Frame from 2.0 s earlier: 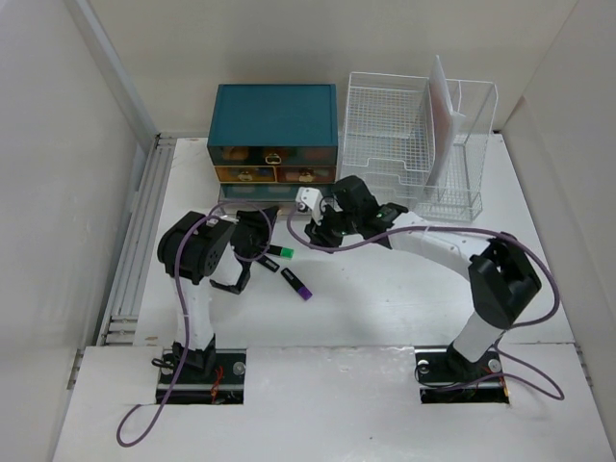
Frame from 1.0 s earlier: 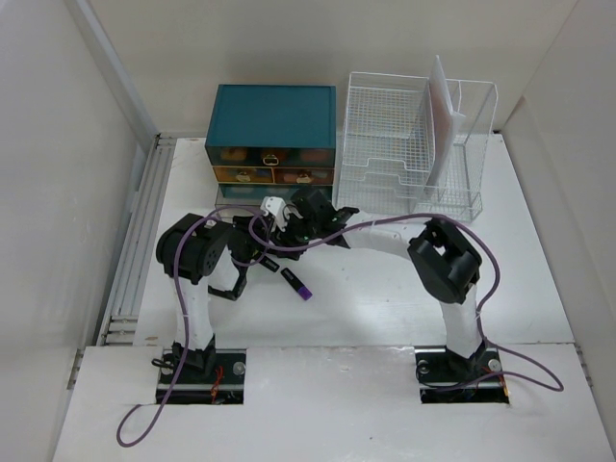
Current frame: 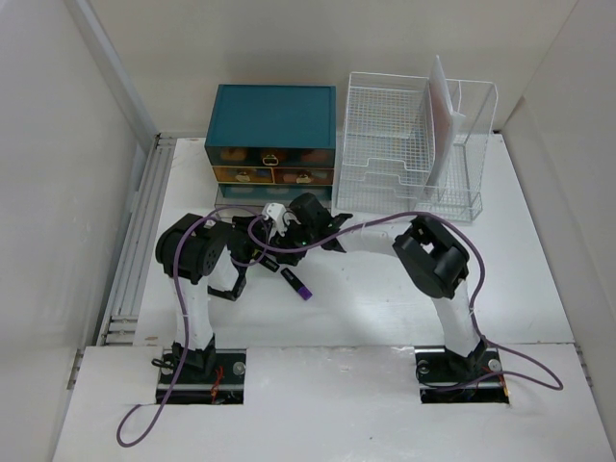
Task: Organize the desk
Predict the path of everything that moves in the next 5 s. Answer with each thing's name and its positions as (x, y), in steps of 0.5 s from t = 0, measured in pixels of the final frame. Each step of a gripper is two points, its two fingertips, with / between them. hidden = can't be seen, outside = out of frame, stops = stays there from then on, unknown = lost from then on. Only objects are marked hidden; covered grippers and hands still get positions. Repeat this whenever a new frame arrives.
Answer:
green-capped highlighter: hidden (282, 252) (290, 204) hidden (299, 214) stops
purple-capped highlighter: (296, 284) (296, 284) (296, 284) (296, 284) (296, 284) (296, 284) (296, 284) (296, 284) (293, 263) hidden hidden
robot's right gripper: (278, 261)/(283, 249) (291, 260)/(294, 253) (299, 212)/(303, 205) (304, 200)/(309, 193) (302, 208)/(310, 197) (296, 275)/(303, 262) (287, 285)/(296, 273) (286, 283)/(294, 273) (290, 266)/(296, 260) (298, 189)/(303, 182) (289, 207)/(292, 200)

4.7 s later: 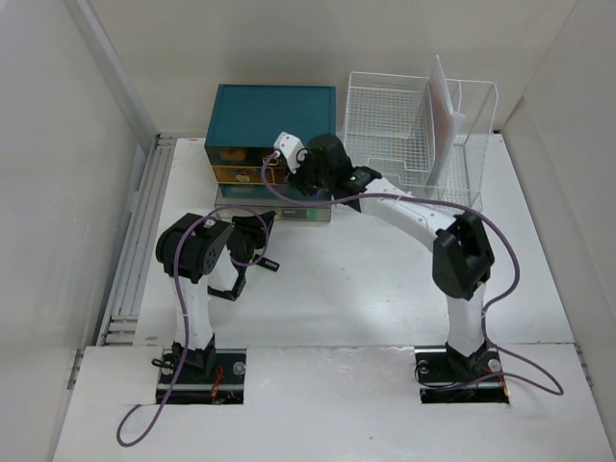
robot's right gripper: (291, 183)/(295, 176) (288, 202)/(291, 194) (290, 199)/(293, 189) (294, 207)/(297, 197) (279, 259)/(283, 247) (274, 260)/(280, 249) (263, 273)/(269, 261) (264, 274)/(271, 262) (267, 270)/(270, 265) (272, 265)/(273, 263) (278, 269)/(280, 267)

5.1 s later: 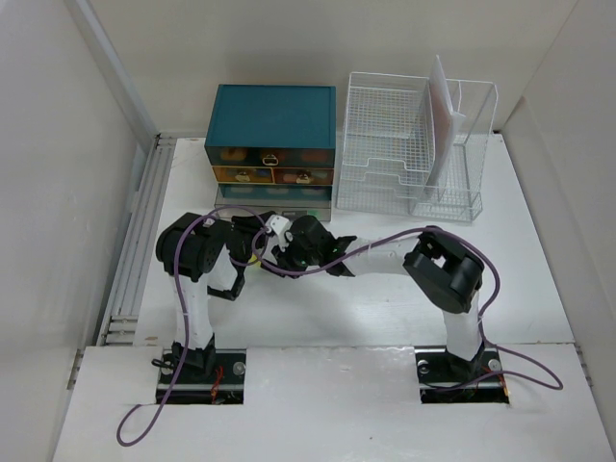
yellow-capped highlighter: (266, 265) (266, 265) (268, 260) (272, 262) (275, 263) (275, 264) (287, 249) (303, 230) (315, 211) (296, 190) (307, 201)
robot's right gripper: (279, 270)/(281, 267) (277, 272)/(281, 265) (279, 270)/(282, 265) (289, 273)/(292, 268) (284, 271)/(288, 265) (281, 272)/(287, 262) (278, 269)/(282, 262) (301, 259)/(305, 253) (321, 217)/(326, 211) (302, 196)/(307, 190) (305, 204)/(312, 194)

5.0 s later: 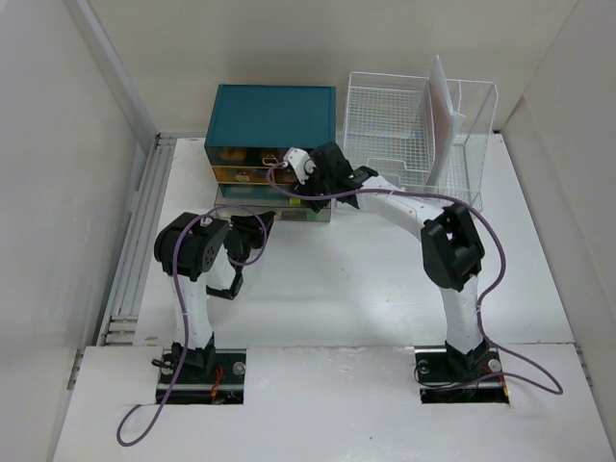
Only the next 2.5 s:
green-capped highlighter: (299, 214) (301, 205) (303, 196) stops
wide translucent teal drawer: (273, 201) (274, 194) (275, 187) stops
robot's left gripper: (270, 219)/(271, 214) (272, 208)/(272, 202) (273, 198)/(274, 192) (273, 195)/(274, 190) (265, 213)/(271, 192) (269, 253)/(277, 233)
robot's right gripper: (305, 204)/(312, 194) (313, 190)/(321, 177) (323, 196)/(330, 184) (326, 196)/(333, 183) (326, 196)/(333, 184) (336, 188)/(356, 163)

